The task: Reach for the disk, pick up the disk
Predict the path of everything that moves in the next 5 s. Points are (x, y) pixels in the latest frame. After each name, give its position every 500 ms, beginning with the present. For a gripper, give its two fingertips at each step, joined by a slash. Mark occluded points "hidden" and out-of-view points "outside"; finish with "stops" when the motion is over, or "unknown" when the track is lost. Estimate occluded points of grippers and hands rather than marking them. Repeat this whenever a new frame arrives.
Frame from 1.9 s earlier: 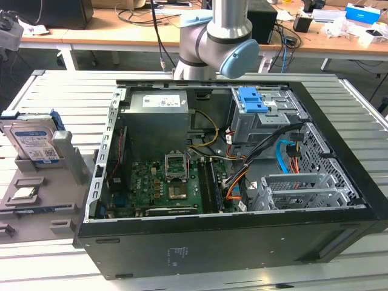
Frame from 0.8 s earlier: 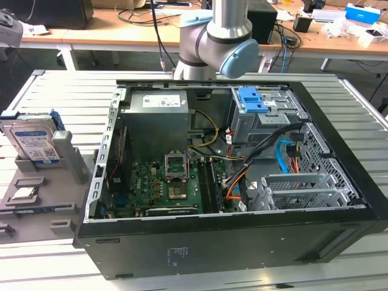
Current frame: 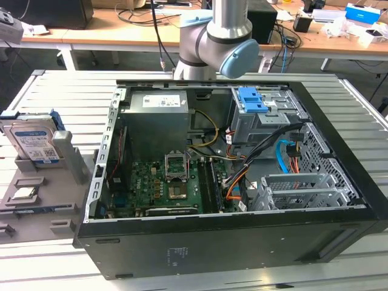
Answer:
black robot gripper: outside outside outside outside outside outside (0, 112)/(6, 100) (0, 112)/(7, 101) (1, 114)/(10, 102) (4, 121)/(14, 108) (7, 127)/(17, 113)

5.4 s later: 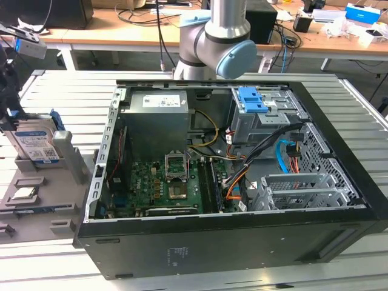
hard disk in blue caddy: (38, 141) (38, 141) (38, 141) (38, 140) (38, 140) (38, 140) (38, 140) (37, 139) (37, 138) (36, 136) (34, 132)
black robot gripper: (10, 130)/(19, 117) (13, 135)/(22, 121) (16, 137)/(23, 124) (16, 137)/(23, 125) (16, 137)/(22, 126) (17, 137)/(22, 127) (17, 137)/(21, 128) (16, 136)/(20, 127) (16, 135)/(20, 126) (15, 133)/(19, 124) (12, 128)/(16, 119)

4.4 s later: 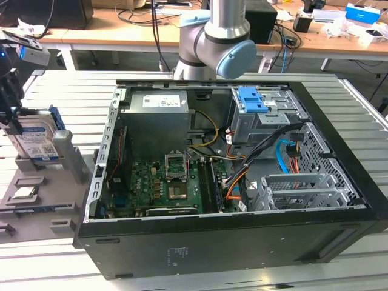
hard disk in blue caddy: (36, 137) (35, 133) (33, 127) (31, 124) (30, 120) (28, 115) (26, 110) (25, 105) (23, 101) (21, 95) (18, 89)
black robot gripper: (15, 134)/(19, 125) (12, 129)/(16, 120) (9, 123)/(13, 115) (7, 119)/(11, 111) (5, 115)/(9, 106) (2, 110)/(7, 101) (1, 104)/(4, 96) (0, 99)/(2, 91) (0, 96)/(1, 89) outside outside

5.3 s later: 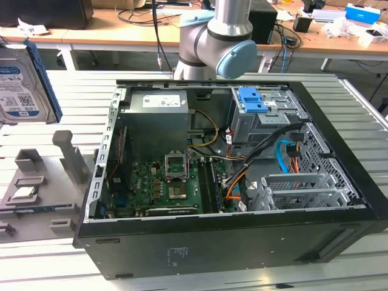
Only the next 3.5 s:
hard disk in blue caddy: (17, 85) (15, 80) (13, 73) (10, 65) (7, 57) (4, 50) (2, 43) (1, 39)

